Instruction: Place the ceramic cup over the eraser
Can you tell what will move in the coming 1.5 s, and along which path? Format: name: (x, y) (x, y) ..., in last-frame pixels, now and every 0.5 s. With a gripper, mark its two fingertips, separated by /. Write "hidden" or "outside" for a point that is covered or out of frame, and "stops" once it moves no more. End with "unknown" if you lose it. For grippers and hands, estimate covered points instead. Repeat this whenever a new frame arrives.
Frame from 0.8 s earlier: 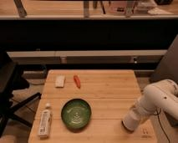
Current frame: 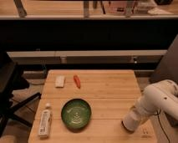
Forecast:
robot's right gripper: (138, 119)/(132, 109) (139, 121)/(130, 107) (139, 121)/(131, 108) (141, 124)/(129, 105)

